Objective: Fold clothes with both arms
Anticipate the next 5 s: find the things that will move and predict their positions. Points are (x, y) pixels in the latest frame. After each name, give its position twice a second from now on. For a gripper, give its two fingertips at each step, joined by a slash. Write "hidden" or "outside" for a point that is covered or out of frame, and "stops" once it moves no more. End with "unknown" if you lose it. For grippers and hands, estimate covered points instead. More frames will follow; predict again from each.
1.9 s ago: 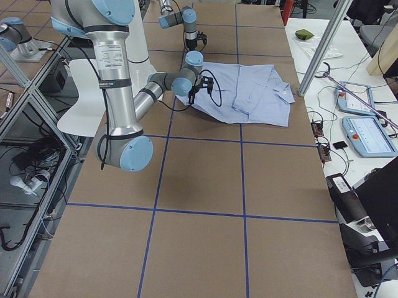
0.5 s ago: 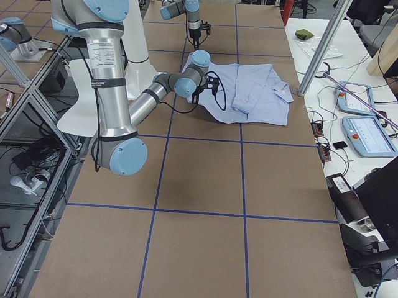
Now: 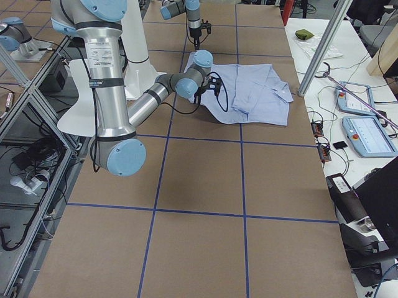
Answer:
light blue shirt: (241, 91) (237, 89) (233, 87) (219, 87) (208, 86) (209, 88) (210, 91) (214, 92) (218, 93) stops
robot's left gripper: (198, 55)/(198, 55) (195, 51)/(195, 51) (189, 45)/(189, 45) (180, 41)/(180, 41) (167, 39)/(167, 39) (167, 40)/(167, 40) (183, 44)/(183, 44) (199, 47)/(199, 47) (211, 52)/(211, 52) (222, 55)/(222, 55) (226, 58)/(226, 58)
robot's right gripper: (197, 103)/(197, 103) (196, 98)/(196, 98) (189, 93)/(189, 93) (176, 90)/(176, 91) (164, 89)/(164, 89) (172, 98)/(172, 98) (191, 102)/(191, 102) (212, 102)/(212, 102) (231, 101)/(231, 101) (239, 106)/(239, 106) (238, 110)/(238, 110)

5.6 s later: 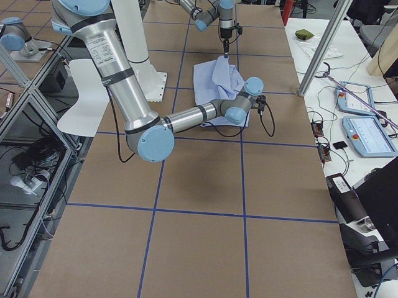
light blue shirt: (221, 94) (222, 95) (222, 96) (222, 96) (222, 96) (220, 97) (218, 99) (209, 104) (198, 109) (189, 114) (185, 116)
robot's left gripper: (226, 58)/(226, 59) (229, 54)/(230, 56) (231, 46)/(232, 49) (230, 44)/(232, 47) (230, 44)/(231, 47) (230, 44)/(231, 47) (230, 44)/(232, 47) (230, 43)/(231, 46) (230, 43)/(232, 46) (228, 44)/(229, 46) (209, 53)/(209, 56)
robot's right gripper: (236, 112)/(236, 112) (236, 109)/(235, 118) (221, 110)/(218, 125) (207, 114)/(206, 129) (204, 115)/(203, 129) (203, 120)/(203, 123) (197, 120)/(197, 120) (173, 119)/(173, 119) (149, 119)/(149, 119) (152, 114)/(151, 122) (182, 95)/(182, 112)

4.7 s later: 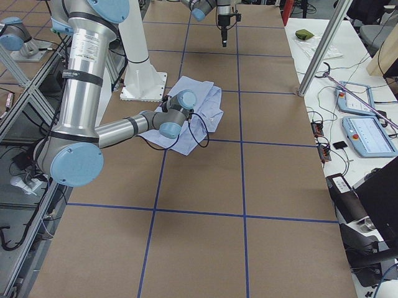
light blue shirt: (185, 116) (185, 116) (185, 116) (185, 116) (185, 116) (185, 116) (185, 116) (186, 115) (187, 114) (191, 112) (205, 104)
robot's left gripper: (223, 46)/(224, 48) (200, 59)/(201, 62) (182, 69)/(184, 74) (180, 73)/(182, 78) (181, 75)/(183, 80) (182, 76)/(184, 81) (182, 77)/(184, 81) (182, 78)/(184, 81) (183, 79)/(183, 79) (200, 72)/(200, 72) (228, 67)/(228, 67)
robot's right gripper: (162, 107)/(161, 120) (191, 90)/(190, 108) (201, 86)/(201, 104) (202, 86)/(202, 104) (202, 86)/(202, 105) (203, 87)/(202, 105) (203, 87)/(202, 105) (203, 87)/(202, 105) (203, 87)/(203, 105) (205, 88)/(205, 106) (208, 89)/(208, 107)

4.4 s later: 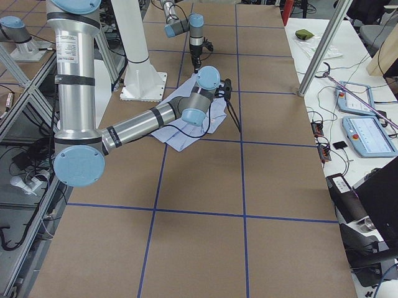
light blue shirt: (188, 114) (202, 105) (216, 97) (219, 97) (223, 97) stops
robot's left gripper: (195, 74)/(195, 74) (223, 67)/(223, 67) (248, 70)/(248, 70) (261, 75)/(261, 75) (262, 75)/(262, 76) (261, 67)/(266, 68) (249, 53)/(253, 54) (241, 45)/(244, 47) (237, 42)/(240, 44) stops
robot's right gripper: (205, 88)/(204, 106) (208, 89)/(207, 107) (210, 89)/(209, 108) (210, 90)/(209, 108) (211, 90)/(210, 108) (214, 92)/(213, 110) (218, 91)/(217, 108) (220, 82)/(220, 95) (224, 80)/(226, 88) (228, 79)/(232, 86) (223, 83)/(226, 88)

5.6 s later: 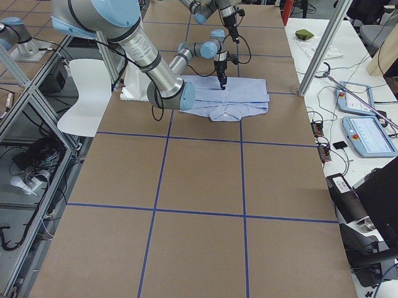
robot's right gripper: (222, 88)/(224, 90) (222, 87)/(224, 90) (222, 87)/(225, 91) (223, 90)/(223, 90) (225, 92)/(225, 92) (225, 103)/(225, 103) (227, 112)/(227, 113) (228, 105)/(232, 111) (226, 104)/(232, 112) (224, 108)/(229, 116) (225, 113)/(230, 121)

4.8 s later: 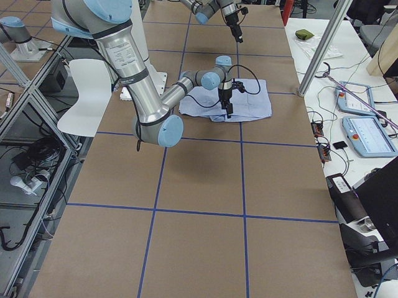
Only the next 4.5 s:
robot's left gripper: (238, 43)/(241, 43) (239, 43)/(242, 43) (239, 43)/(242, 43) (231, 48)/(234, 48) (208, 62)/(211, 63) (195, 72)/(197, 75) (188, 76)/(189, 79) stops
robot's right gripper: (224, 111)/(229, 119) (227, 117)/(232, 125) (226, 118)/(232, 126) (221, 106)/(226, 115) (216, 93)/(219, 105) (215, 89)/(217, 101) stops

